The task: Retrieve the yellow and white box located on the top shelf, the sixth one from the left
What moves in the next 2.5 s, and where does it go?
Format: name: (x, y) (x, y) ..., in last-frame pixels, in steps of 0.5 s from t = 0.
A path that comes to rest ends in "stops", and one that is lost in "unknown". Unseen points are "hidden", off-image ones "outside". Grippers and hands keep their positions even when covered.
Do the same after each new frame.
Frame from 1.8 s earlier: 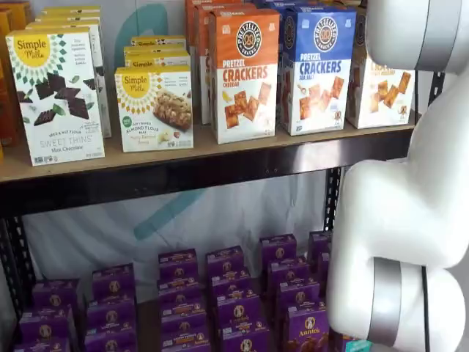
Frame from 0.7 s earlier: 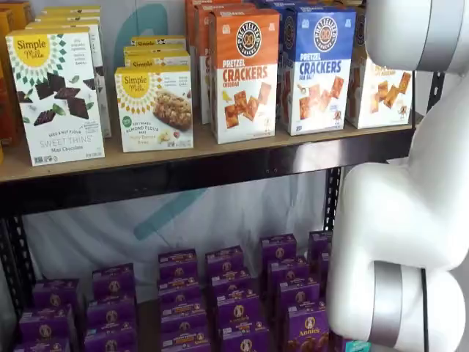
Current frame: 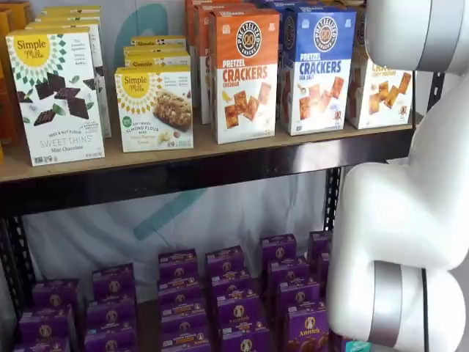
yellow and white pretzel crackers box: (384, 67) (384, 67) (383, 67) (384, 68) (390, 71) (396, 75)

